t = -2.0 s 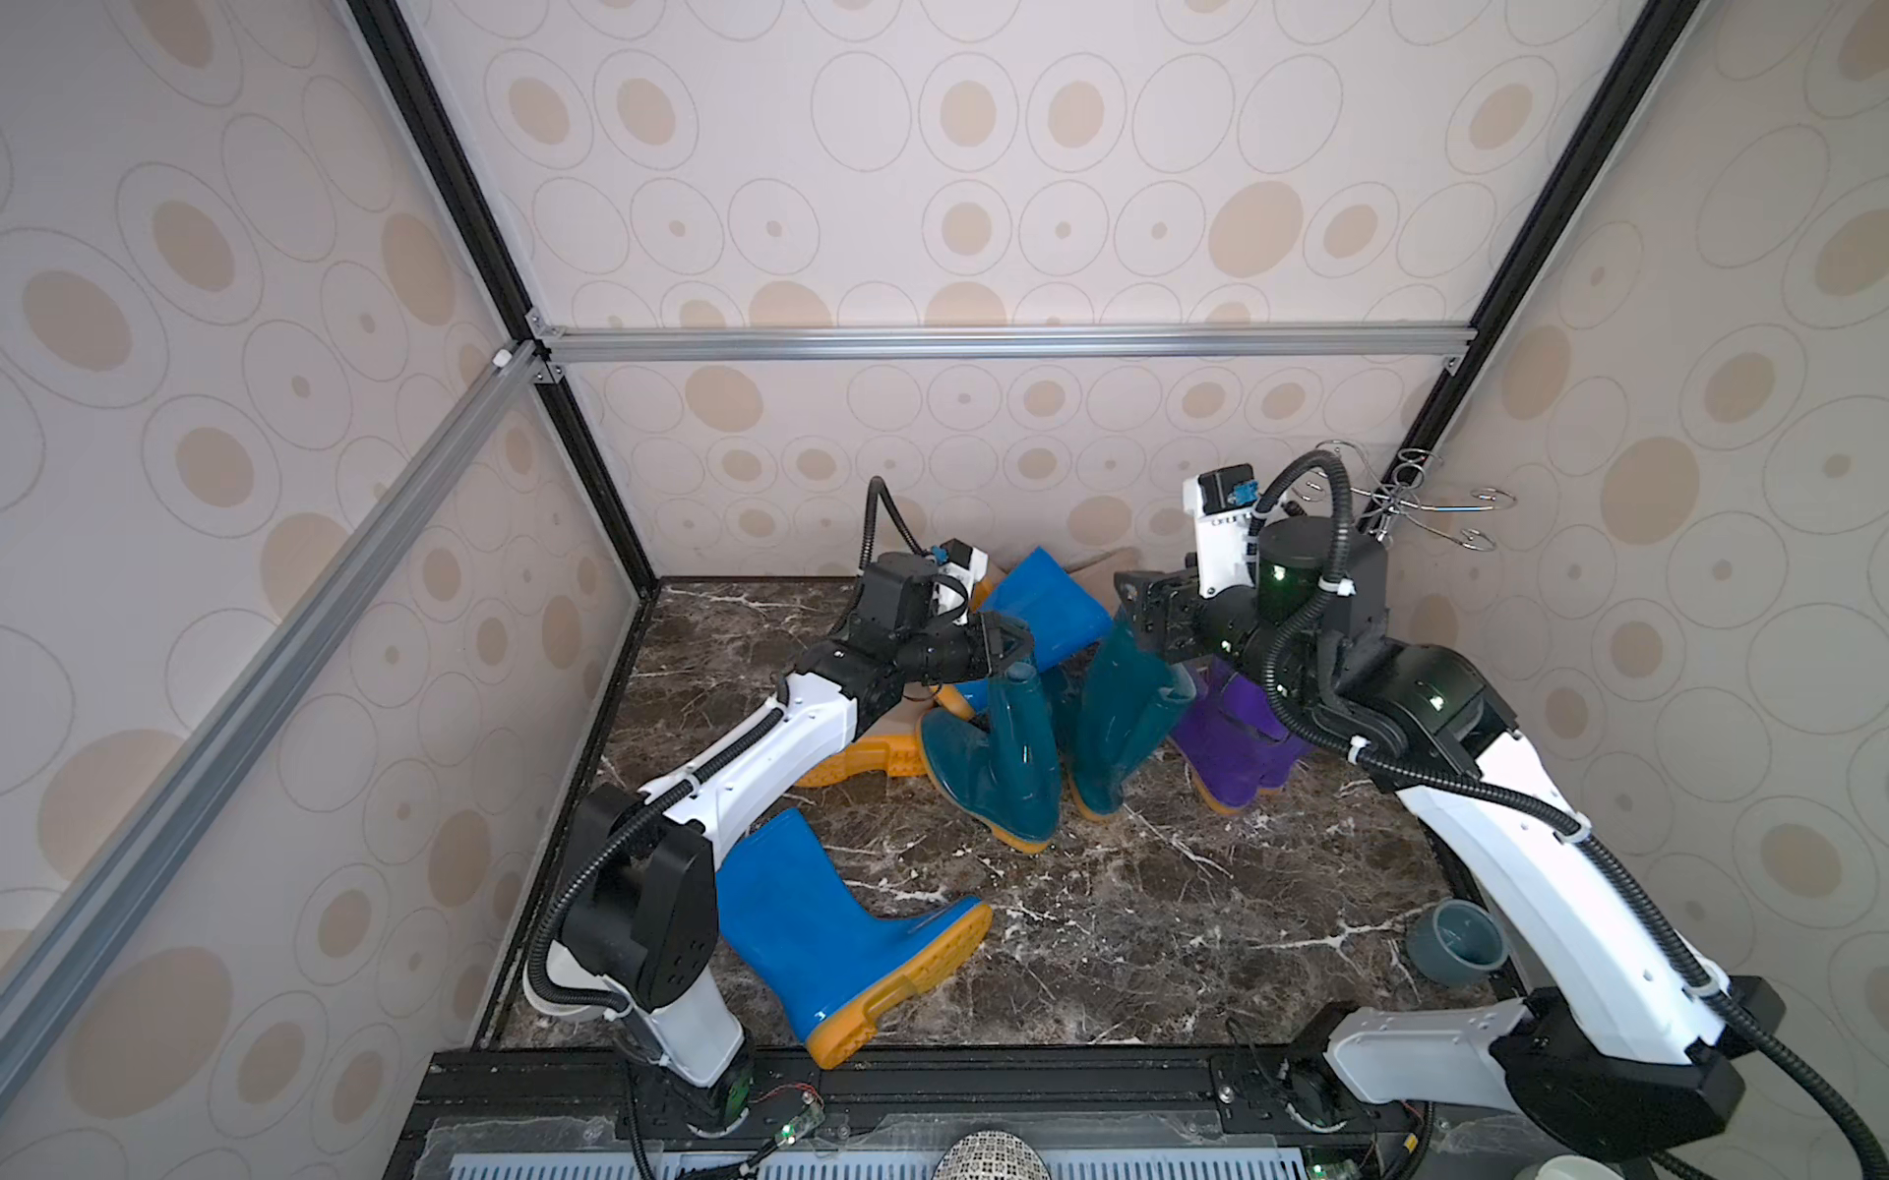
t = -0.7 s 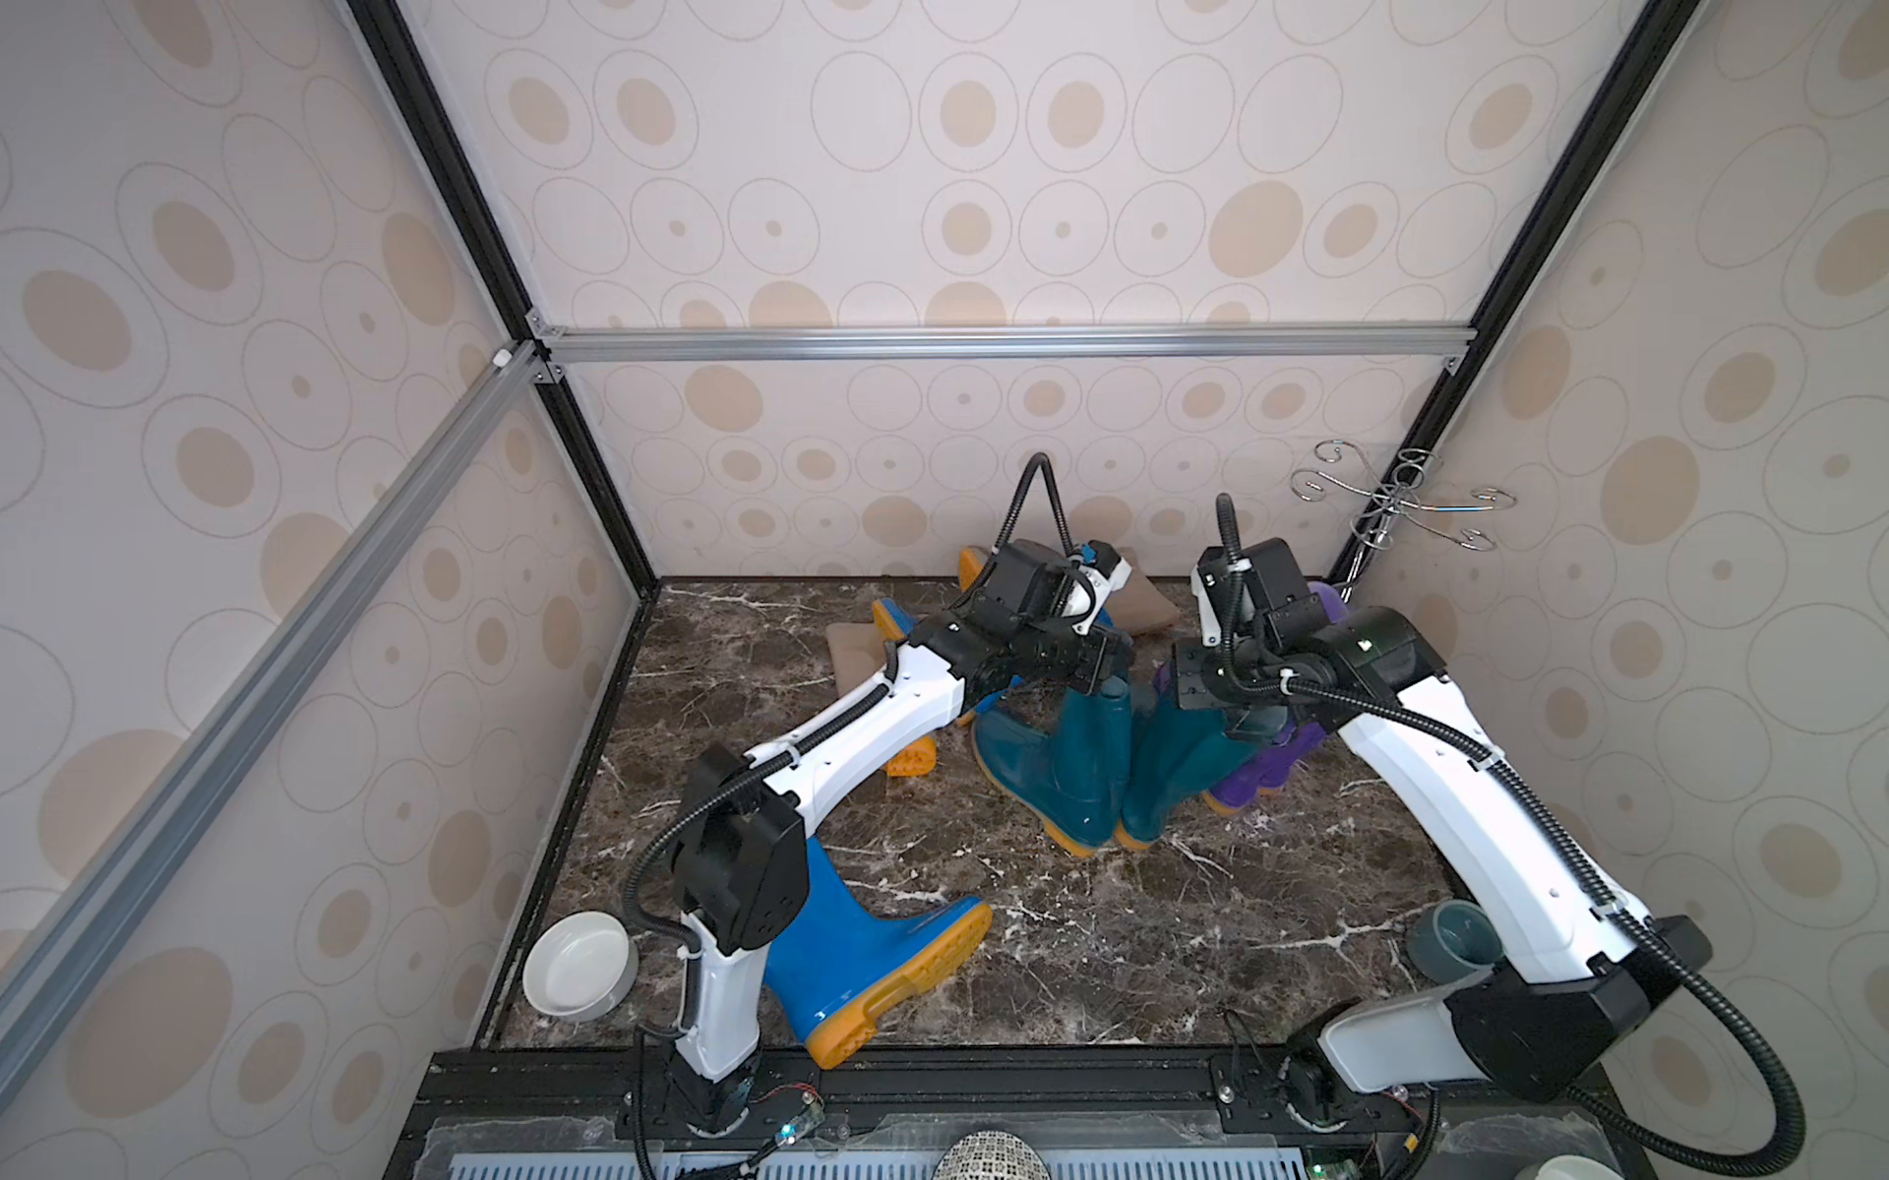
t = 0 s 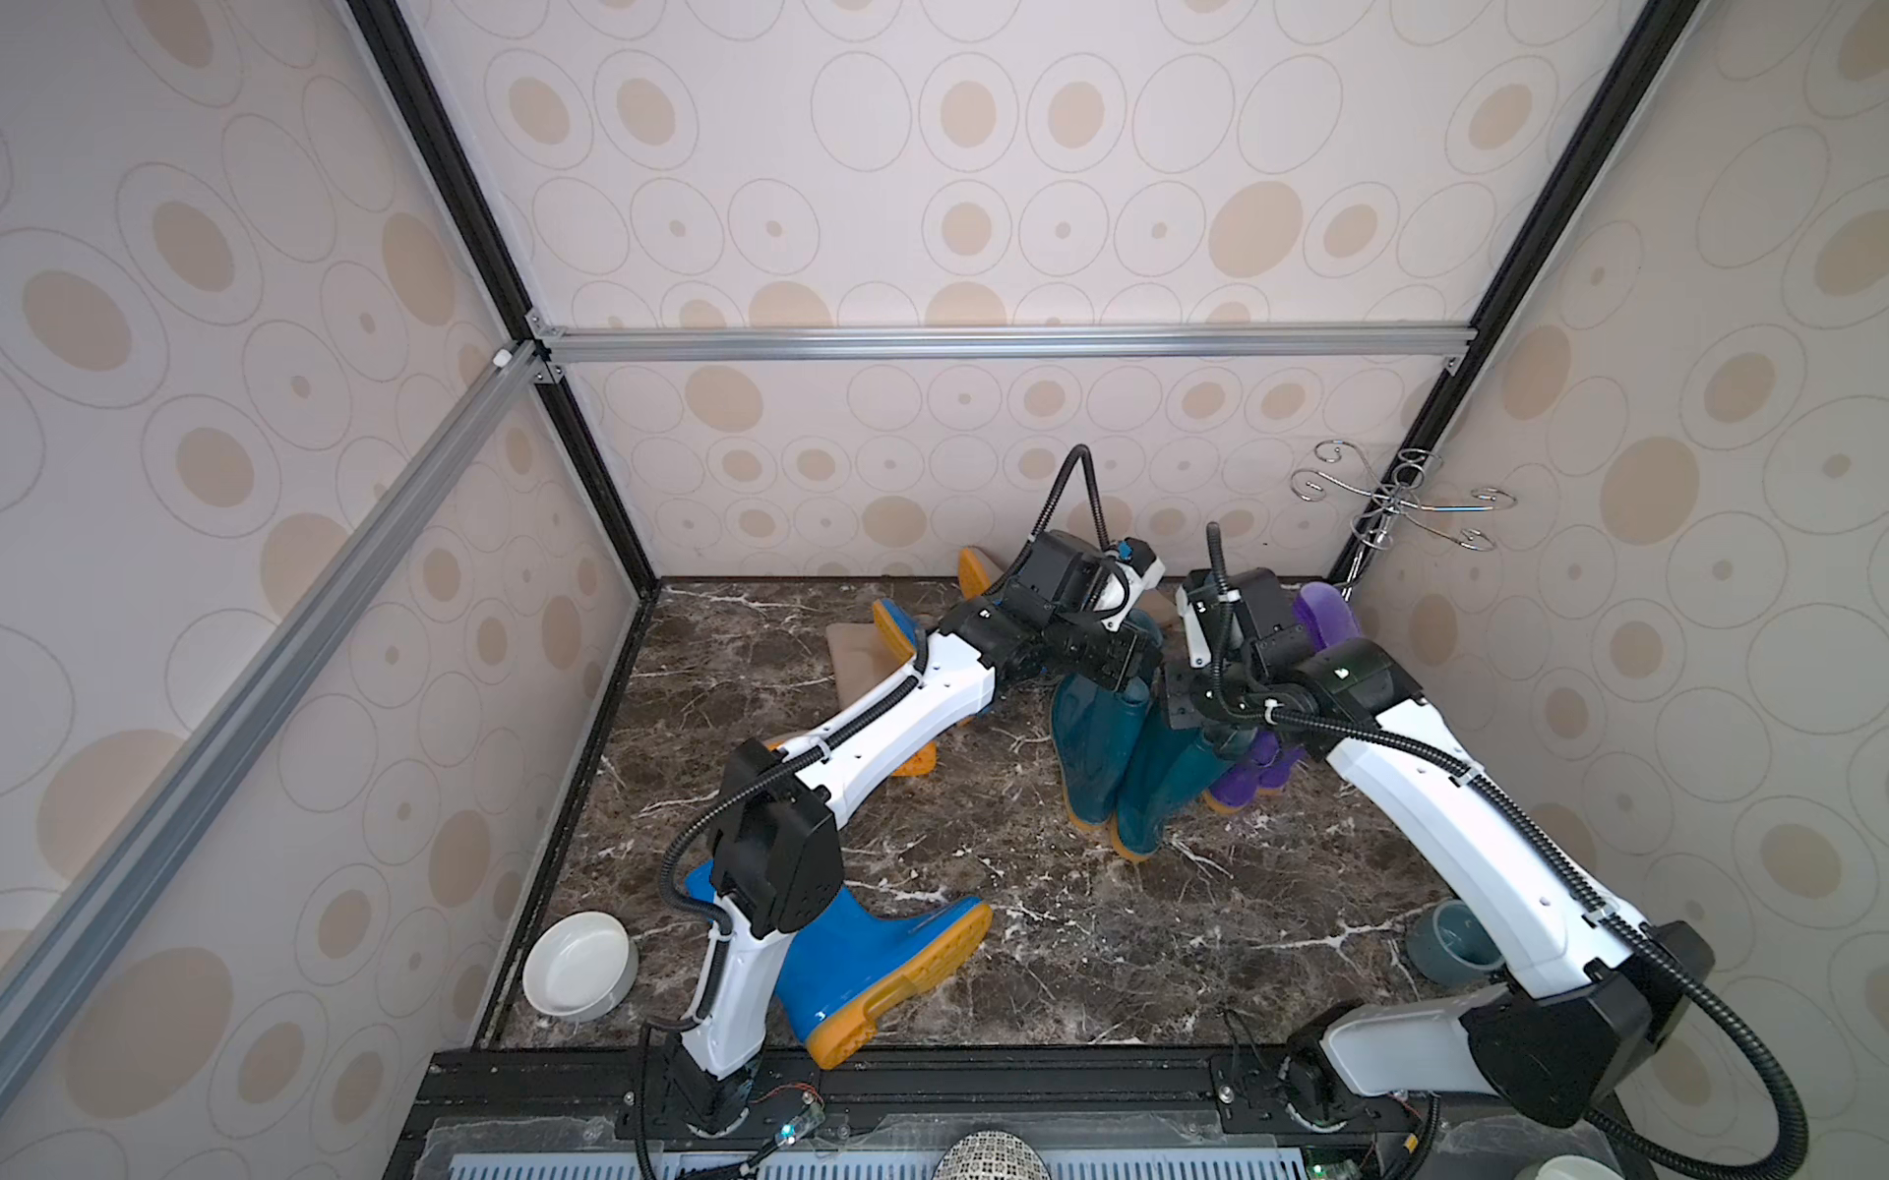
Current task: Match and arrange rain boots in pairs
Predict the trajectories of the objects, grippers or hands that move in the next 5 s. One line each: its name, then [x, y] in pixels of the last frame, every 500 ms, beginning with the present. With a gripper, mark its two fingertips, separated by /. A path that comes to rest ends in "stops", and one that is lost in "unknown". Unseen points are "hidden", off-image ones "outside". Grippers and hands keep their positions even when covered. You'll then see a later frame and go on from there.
teal rain boot: [1172, 761] [1145, 755] [1145, 755] [1137, 755] [1144, 748] [1153, 736] [1159, 725] [1168, 721] stops
left gripper: [1154, 667]/[1139, 699] [1122, 661]/[1107, 696] [1107, 658]/[1092, 693] [1098, 658]/[1084, 693] [1088, 661]/[1075, 697] [1099, 662]/[1091, 699] [1120, 657]/[1114, 695] [1140, 639]/[1134, 677] [1093, 615]/[1086, 655] [906, 667]/[903, 702] [872, 778]/[853, 810]
right gripper: [1169, 693]/[1184, 729] [1148, 690]/[1166, 729] [1169, 634]/[1178, 676] [1152, 674]/[1167, 711] [1152, 681]/[1172, 717] [1159, 668]/[1179, 704] [1162, 663]/[1180, 698] [1158, 657]/[1178, 695] [1173, 628]/[1192, 670] [1119, 631]/[1142, 678] [1093, 659]/[1125, 706]

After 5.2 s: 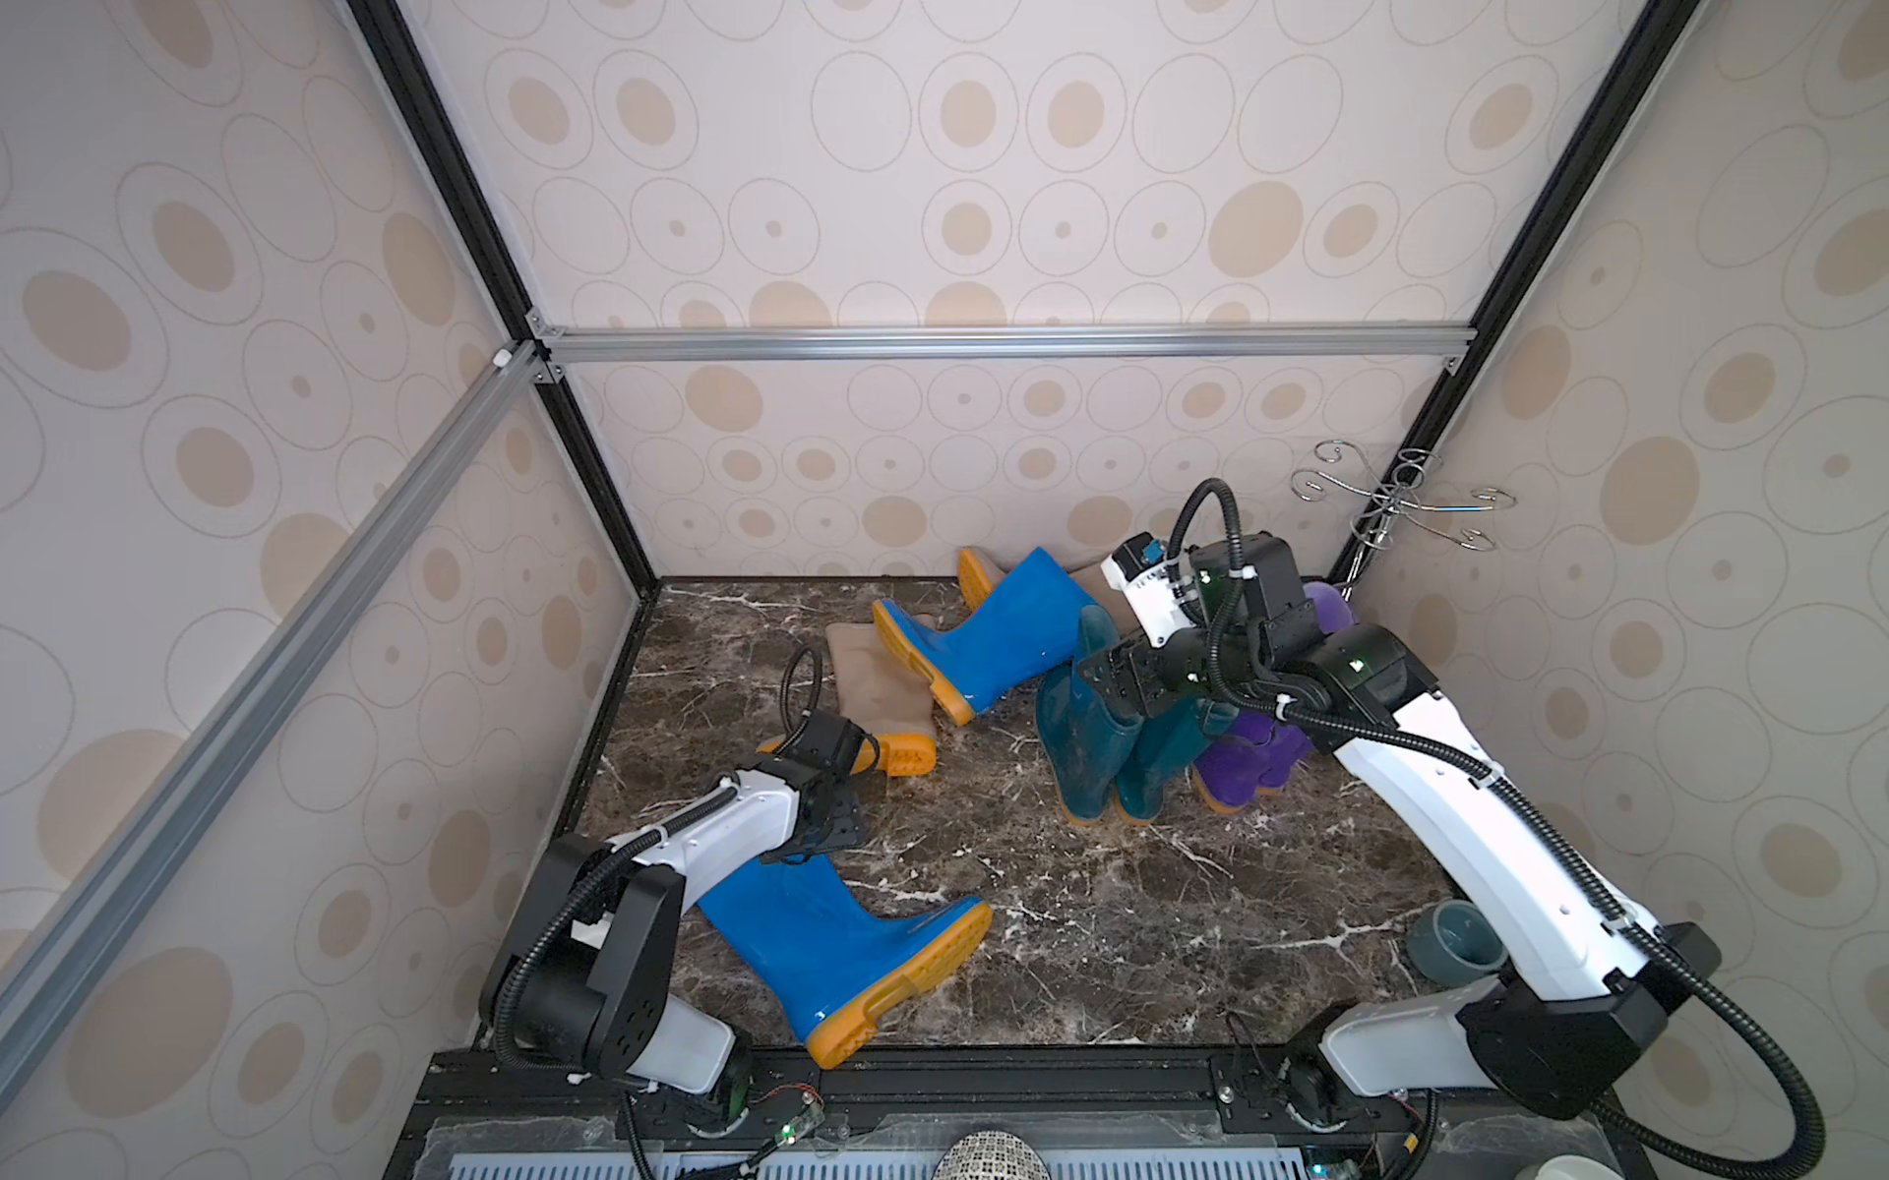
blue rain boot: [832, 938] [832, 938] [856, 909] [862, 880] [869, 852] [872, 827] [869, 818] [874, 813] [886, 807] [928, 777] [977, 753]
left gripper: [859, 823]/[832, 853] [844, 841]/[818, 867] [862, 785]/[841, 817] [879, 757]/[861, 791] [896, 730]/[881, 764] [902, 716]/[887, 751] [869, 750]/[841, 784] [858, 766]/[821, 803] [873, 759]/[837, 800] [909, 719]/[889, 764] [961, 693]/[956, 740]
right gripper: [1083, 670]/[1119, 717] [1080, 673]/[1116, 720] [1033, 720]/[1066, 764] [976, 750]/[1012, 788] [919, 781]/[958, 813] [877, 808]/[917, 833] [890, 817]/[929, 836] [898, 819]/[937, 837] [907, 793]/[941, 816] [961, 702]/[990, 738] [1029, 638]/[1060, 681]

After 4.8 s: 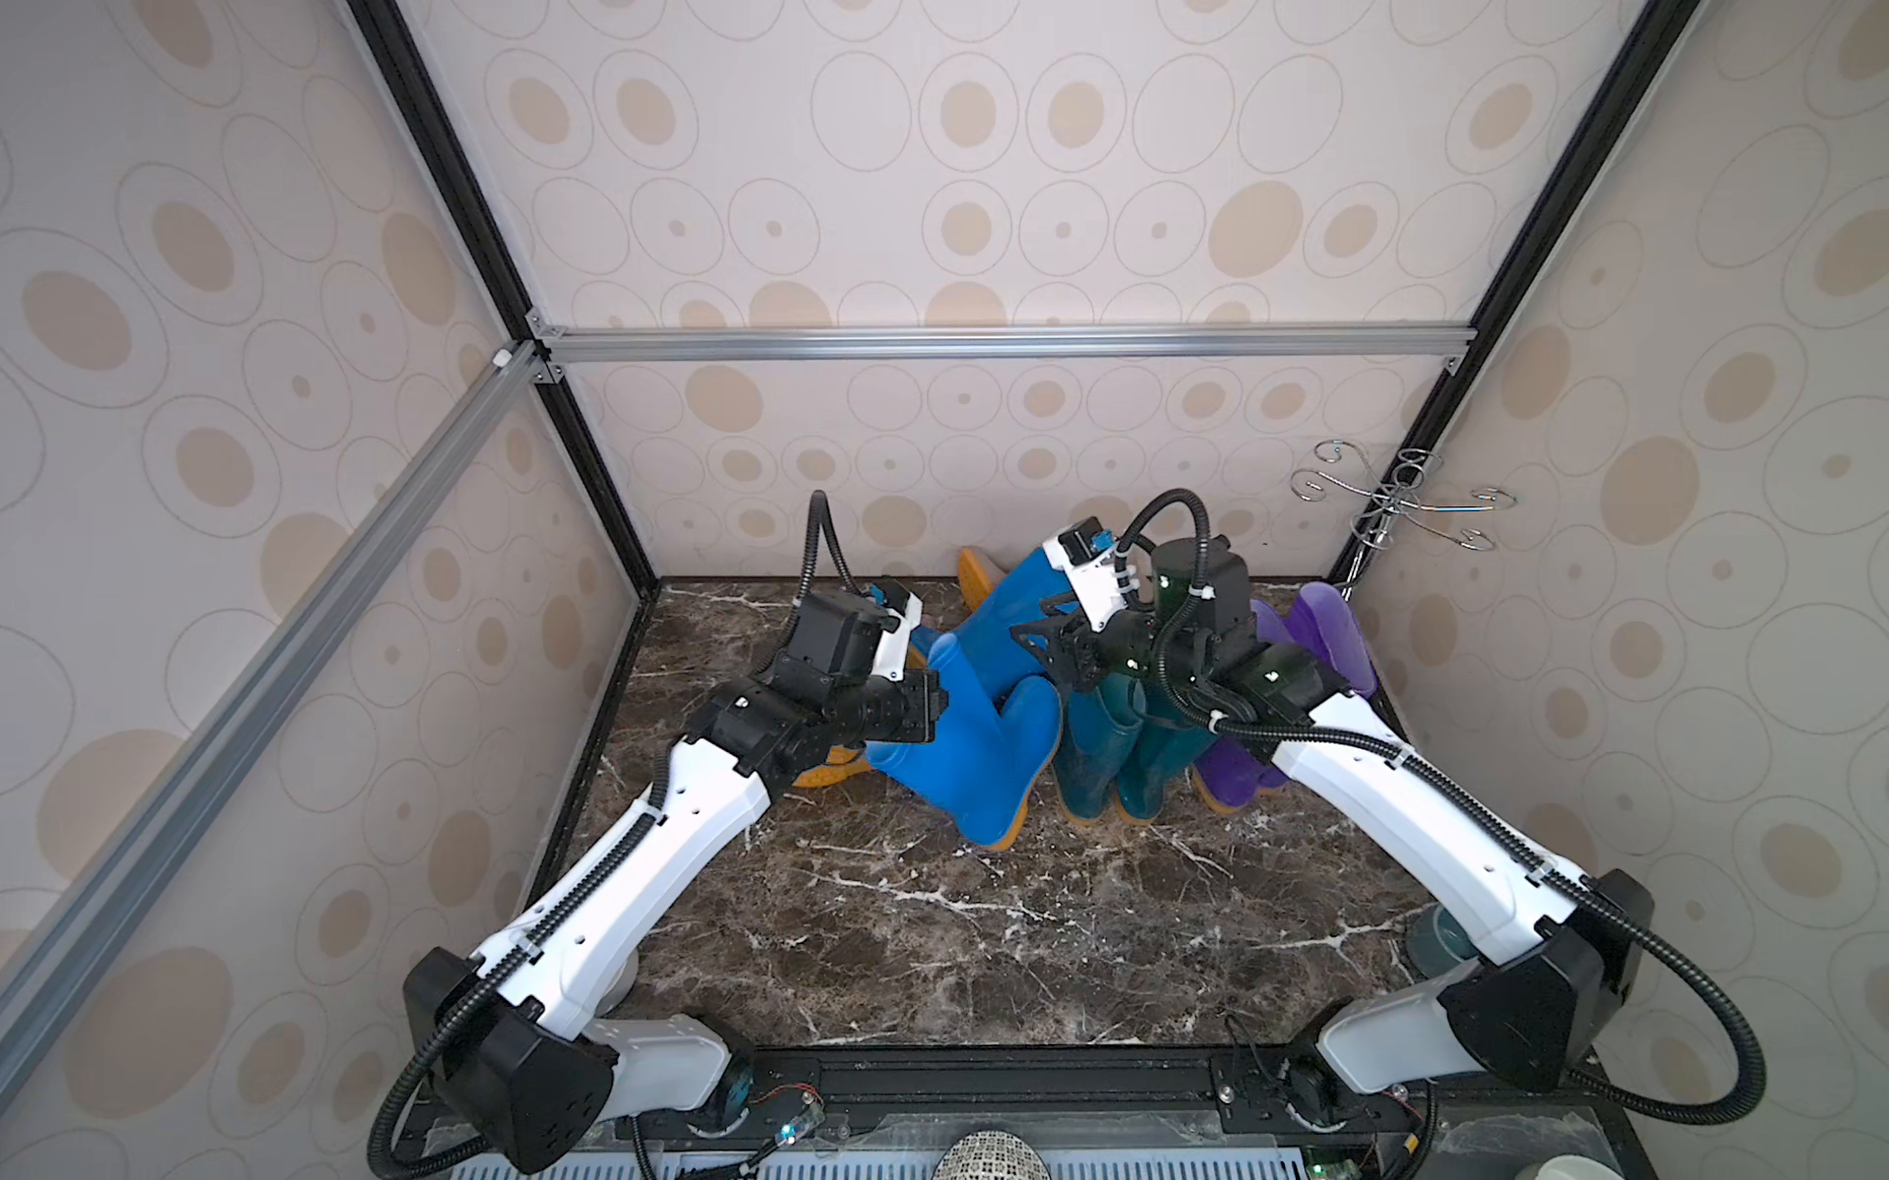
blue rain boot: [965, 749] [995, 758] [995, 764] [1021, 764] [1036, 775] [1044, 780] stops
left gripper: [939, 687]/[933, 735] [995, 702]/[992, 749] [1027, 723]/[1006, 767] [1104, 714]/[1074, 758] [1123, 703]/[1089, 748] [1120, 669]/[1087, 714] [1102, 620]/[1074, 666] [971, 605]/[959, 655] [954, 610]/[944, 651] [943, 614]/[934, 649] [936, 616]/[927, 649]
right gripper: [1012, 631]/[1042, 676] [1054, 649]/[1086, 690] [1068, 667]/[1101, 705] [1080, 676]/[1110, 717] [1091, 678]/[1116, 719] [1094, 675]/[1119, 718] [1093, 670]/[1119, 716] [1092, 667]/[1119, 714] [1092, 654]/[1119, 699] [1085, 639]/[1112, 683] [1069, 625]/[1098, 665]

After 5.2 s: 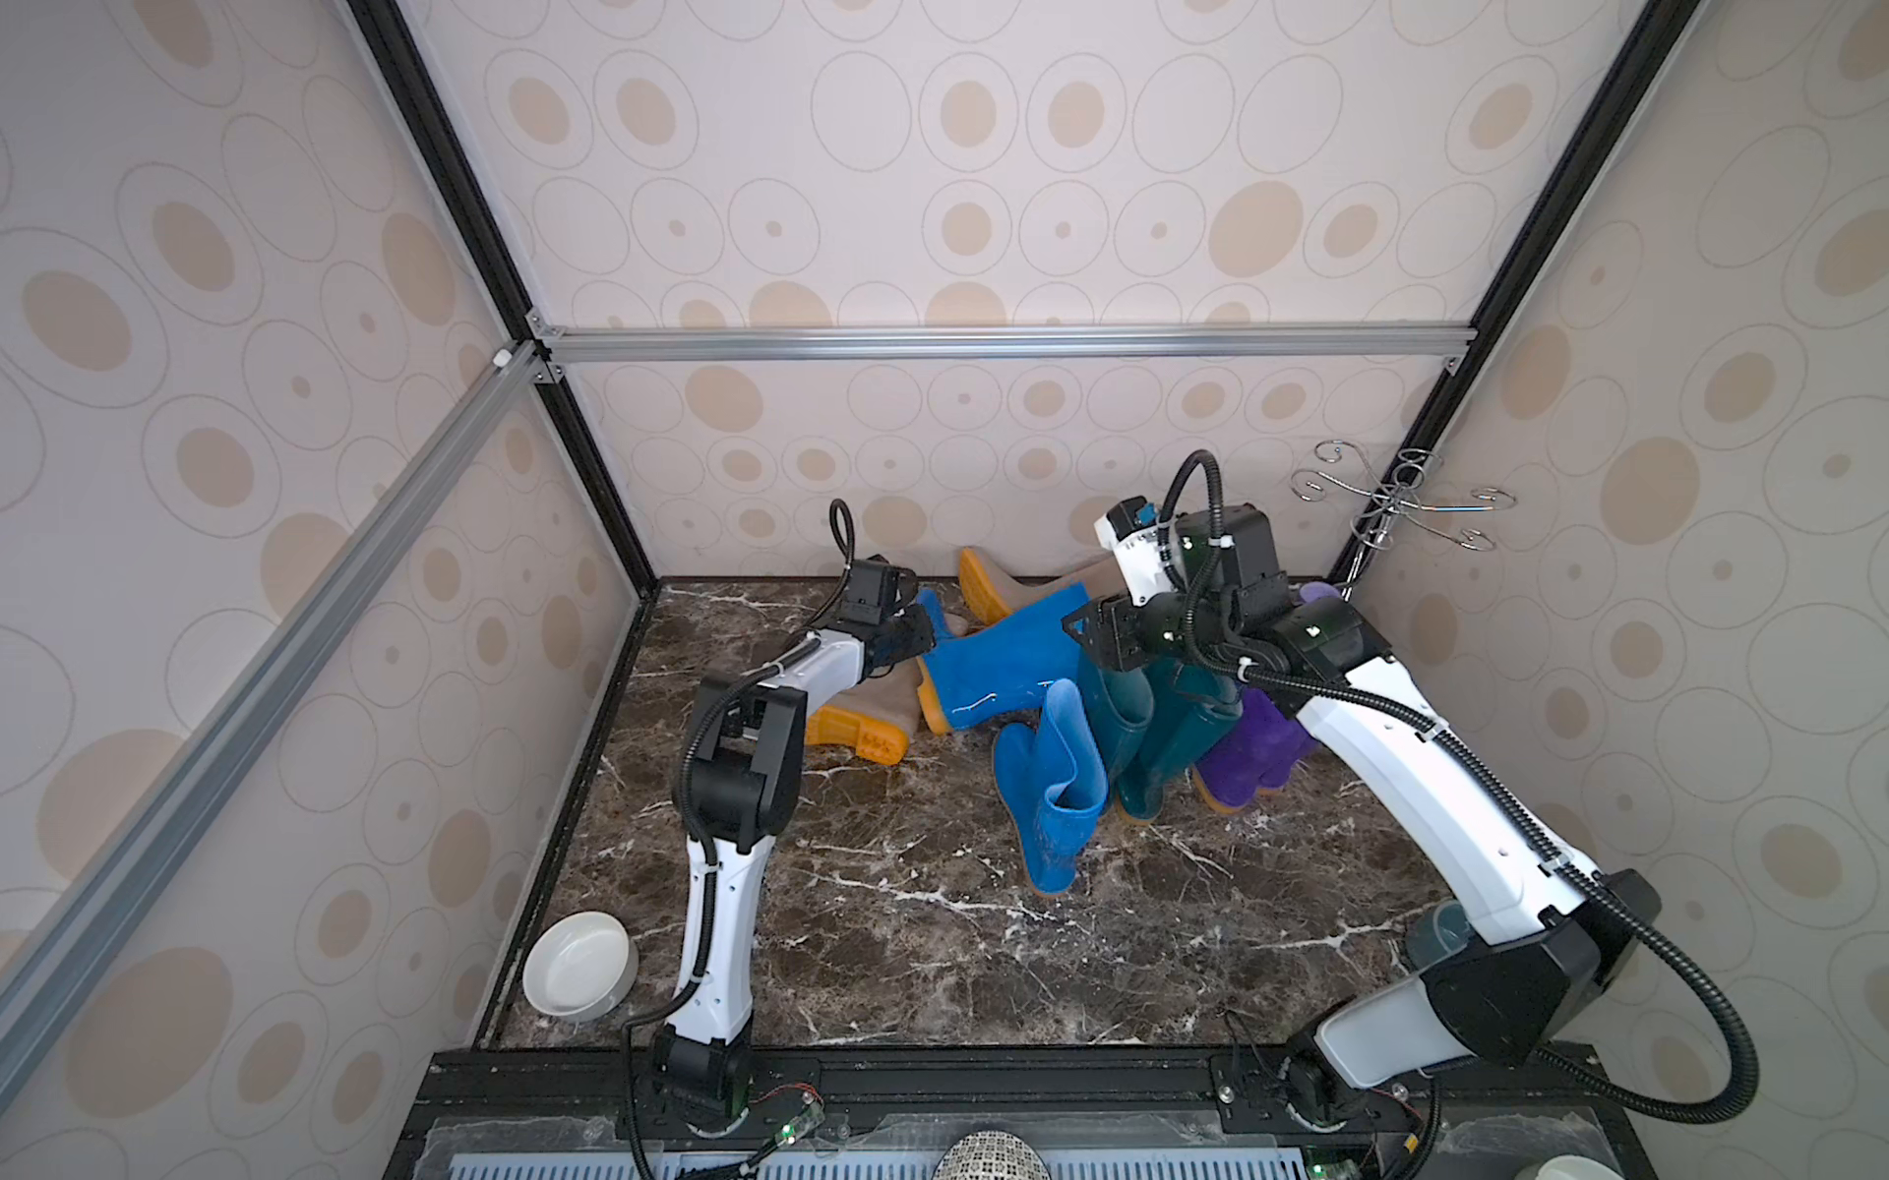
blue rain boot: [1001, 658] [984, 631] [966, 603] [950, 580] [936, 558] [944, 593] [959, 694] [1006, 793] [1003, 803] [989, 823] [989, 823]
left gripper: [933, 617]/[924, 649] [912, 589]/[899, 625] [892, 562]/[874, 601] [872, 539]/[852, 582] [850, 522]/[829, 569] [859, 552]/[835, 599] [897, 643]/[868, 688] [897, 649]/[871, 693] [906, 661]/[883, 697] [916, 686]/[894, 718] [909, 726]/[891, 755]
right gripper: [1063, 619]/[1092, 658] [1055, 609]/[1084, 649] [1047, 599]/[1076, 640] [1038, 585]/[1067, 626] [1033, 558]/[1060, 599] [1003, 560]/[1048, 599] [990, 657]/[1031, 692] [1003, 737]/[1042, 770] [997, 756]/[1035, 788] [984, 757]/[1020, 788] [1018, 723]/[1045, 761]

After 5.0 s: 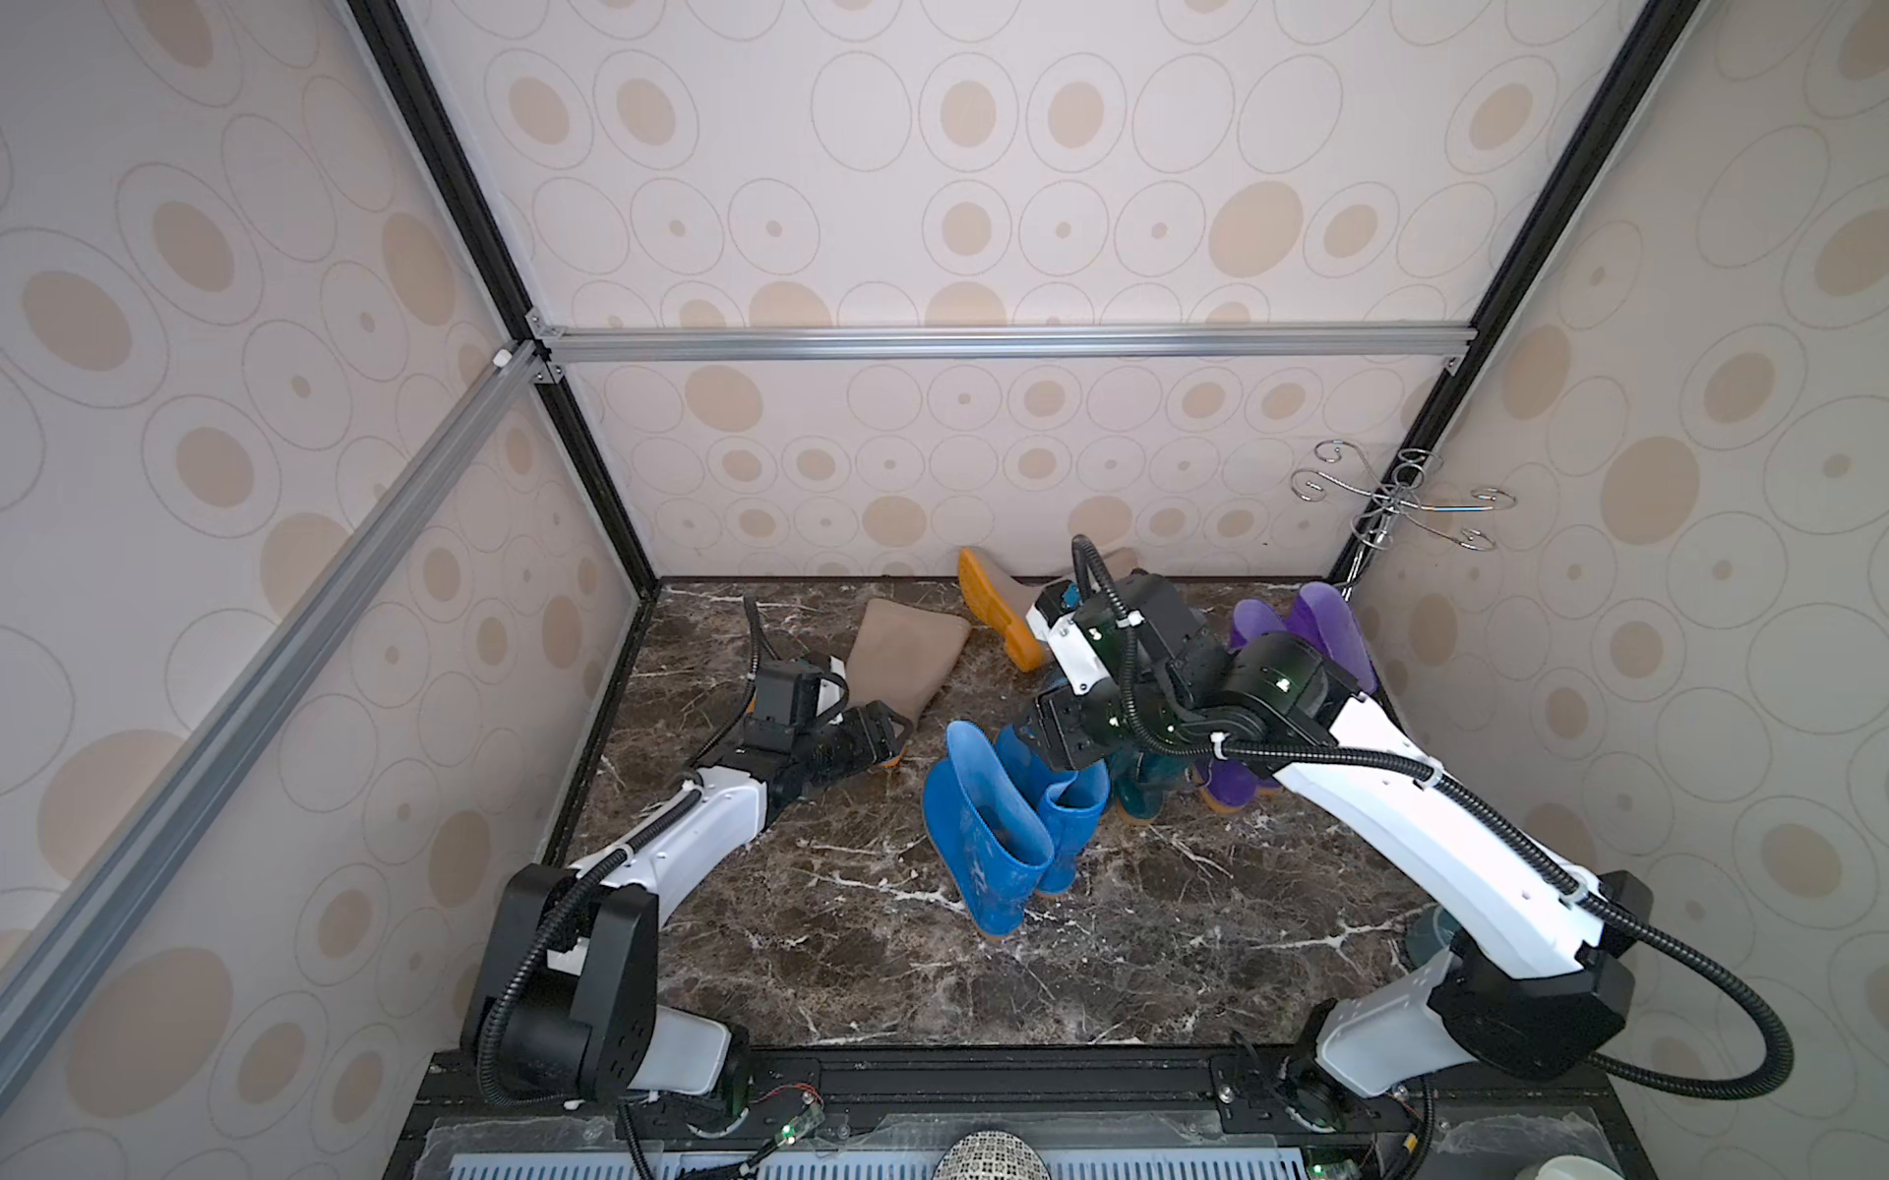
beige rain boot: [871, 690] [871, 690] [871, 690] [871, 690] [871, 690] [871, 690] [871, 690] [871, 690] [871, 690] [859, 672] [881, 610]
left gripper: [909, 726]/[891, 755] [909, 779]/[894, 808] [937, 788]/[921, 821] [956, 789]/[939, 820] [961, 746]/[948, 778] [964, 655]/[957, 695] [976, 644]/[966, 681] [984, 633]/[970, 667] [986, 631]/[971, 664] [947, 612]/[931, 643] [946, 558]/[925, 596]
right gripper: [1018, 723]/[1045, 761] [1003, 752]/[1036, 791] [982, 766]/[1014, 804] [981, 756]/[1012, 793] [984, 736]/[1012, 771] [985, 718]/[1012, 750] [974, 704]/[1001, 737] [977, 683]/[1001, 723] [992, 676]/[1012, 717] stops

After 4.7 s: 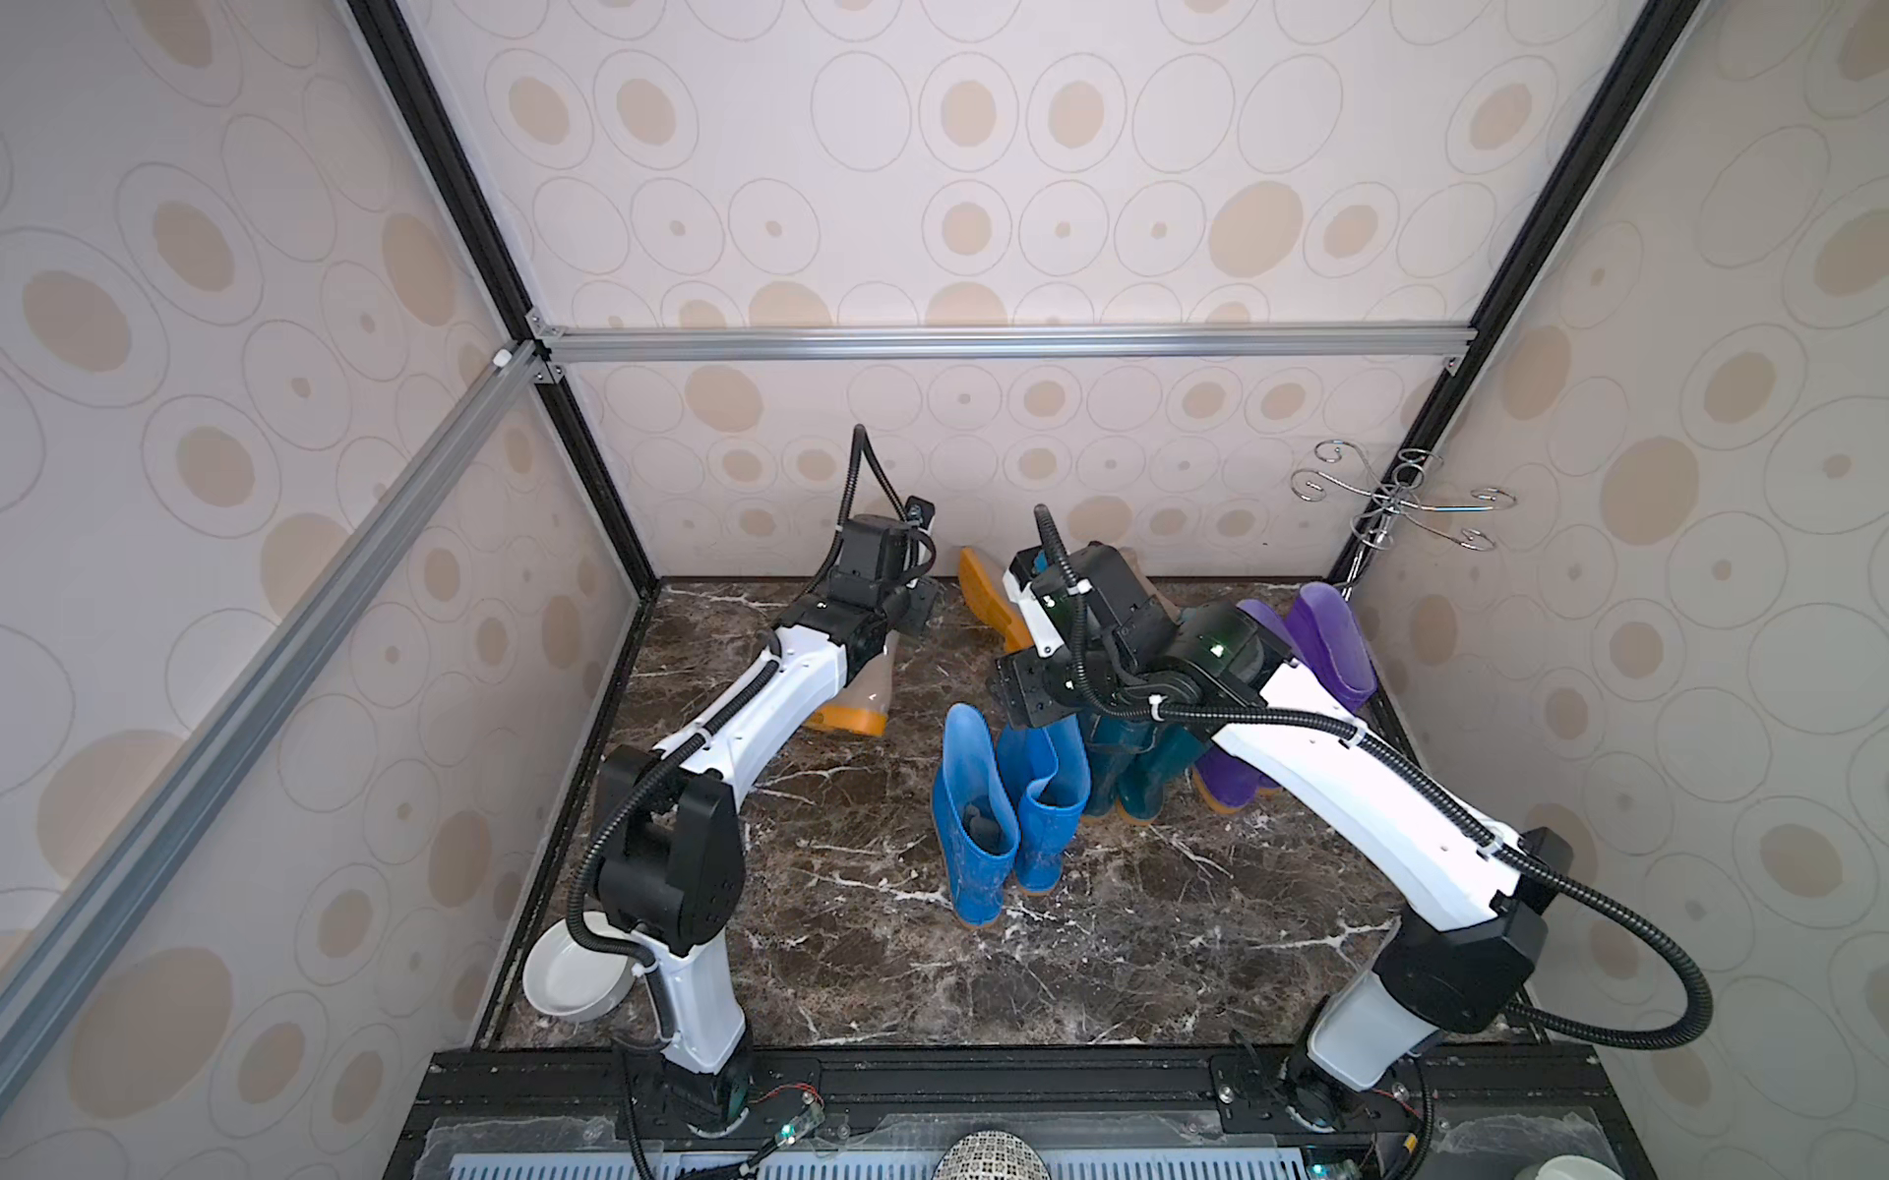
beige rain boot: [856, 658] [897, 578] [893, 611] [889, 644] [883, 672] [873, 681] [862, 690] [828, 686] [794, 681] [785, 674] [779, 670]
left gripper: [936, 599]/[918, 631] [953, 531]/[930, 572] [927, 582]/[907, 625] [901, 632]/[883, 678] [879, 667]/[864, 714] [876, 640]/[860, 686] [874, 614]/[856, 658] [883, 572]/[874, 622] [891, 531]/[891, 587] [980, 555]/[978, 602] [1039, 589]/[1035, 628]
right gripper: [995, 681]/[1015, 723] [998, 690]/[1021, 732] [998, 701]/[1022, 742] [998, 711]/[1023, 753] [997, 718]/[1023, 759] [991, 709]/[1018, 750] [986, 699]/[1012, 740] [992, 696]/[1018, 737] [998, 693]/[1024, 735] [1092, 693]/[1109, 740] [1141, 687]/[1153, 737]

